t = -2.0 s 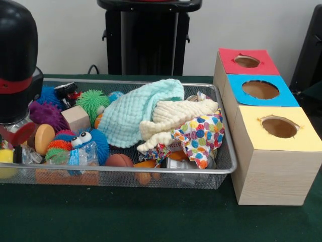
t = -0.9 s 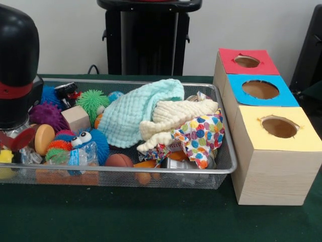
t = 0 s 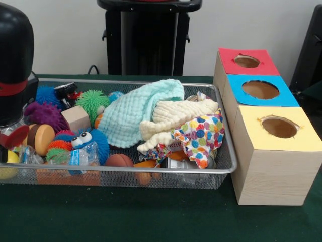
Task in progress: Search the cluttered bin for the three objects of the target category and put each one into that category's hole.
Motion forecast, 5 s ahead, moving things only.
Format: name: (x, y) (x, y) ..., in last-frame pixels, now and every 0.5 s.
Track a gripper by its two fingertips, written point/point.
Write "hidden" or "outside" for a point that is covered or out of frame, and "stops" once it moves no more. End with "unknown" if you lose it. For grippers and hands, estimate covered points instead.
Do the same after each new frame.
gripper: outside outside (24, 134)/(24, 134) (39, 119)/(39, 119) (41, 124)/(41, 124) (48, 130)/(35, 121) (51, 129)/(38, 119) (70, 121)/(58, 112) (102, 117)/(90, 109) (133, 106)/(121, 98) (158, 97)/(146, 89)

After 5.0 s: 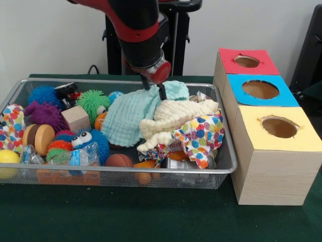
mint green cloth: (140, 111) (140, 112) (140, 112) (136, 115) (133, 116) (131, 116) (131, 116) (130, 117) (130, 118) (131, 118) (134, 116)
green spiky ball with eyes: (93, 105) (93, 105) (93, 105) (86, 104) (84, 104) (85, 103) (85, 103) (86, 104) stops
blue globe ball: (116, 101) (116, 101) (116, 101) (108, 100) (107, 99) (107, 99) (107, 99) (108, 100) stops
gripper: (158, 97)/(146, 89) (173, 92)/(161, 84) (173, 94)/(161, 87) (170, 102)/(159, 94) (164, 107)/(153, 99) (164, 107)/(153, 99) (164, 107)/(153, 99) (167, 114)/(156, 107) (166, 119)/(155, 112) (169, 121)/(158, 114) (173, 110)/(161, 103)

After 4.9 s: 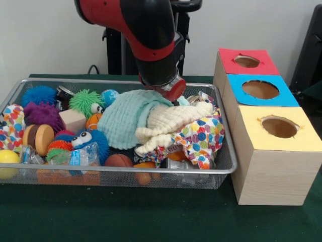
gripper: (173, 113)/(161, 106) (167, 107)/(154, 100) (154, 98)/(139, 91) (138, 86)/(122, 79) (109, 87)/(93, 79) (73, 105)/(58, 96) (59, 121)/(44, 112) (68, 120)/(54, 111) (79, 118)/(65, 110) (82, 133)/(68, 125) (107, 136)/(93, 129)

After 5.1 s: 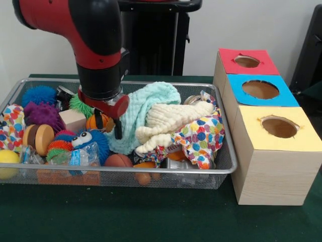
mint green cloth: (139, 113) (142, 112) (145, 110) (146, 110) (147, 109) (148, 109) (144, 111) (142, 109) (144, 110) (148, 112) (149, 112)
gripper: (112, 136)/(98, 129) (123, 132)/(109, 126) (129, 127)/(116, 121) (130, 124)/(117, 117) (134, 122)/(121, 115) (135, 121)/(122, 115) (146, 113)/(133, 107) (159, 99)/(145, 93) (164, 101)/(151, 96) (166, 113)/(160, 111) (165, 113)/(165, 113)

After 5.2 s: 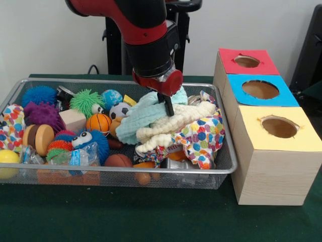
mint green cloth: (149, 112) (151, 111) (156, 109) (166, 104) (170, 103) (170, 105) (170, 107) stops
gripper: (165, 113)/(165, 113) (168, 110)/(168, 110) (178, 98)/(178, 98) (197, 89)/(197, 89) (208, 87)/(208, 87) (215, 97)/(199, 93) (210, 104)/(194, 99) (206, 91)/(189, 86) (212, 44)/(193, 40) (174, 43)/(155, 38) (115, 65)/(98, 58)

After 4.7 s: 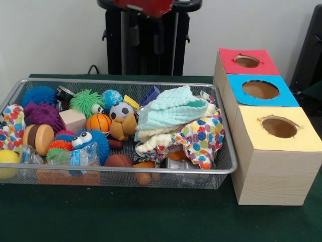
gripper: (152, 50)/(134, 44) (107, 70)/(91, 62) (97, 78)/(80, 70) (94, 93)/(78, 84) (97, 114)/(82, 106) (100, 116)/(85, 107) (101, 102)/(85, 94) (109, 100)/(93, 92) (111, 107)/(95, 100) (114, 116)/(99, 109) (127, 114)/(112, 107)

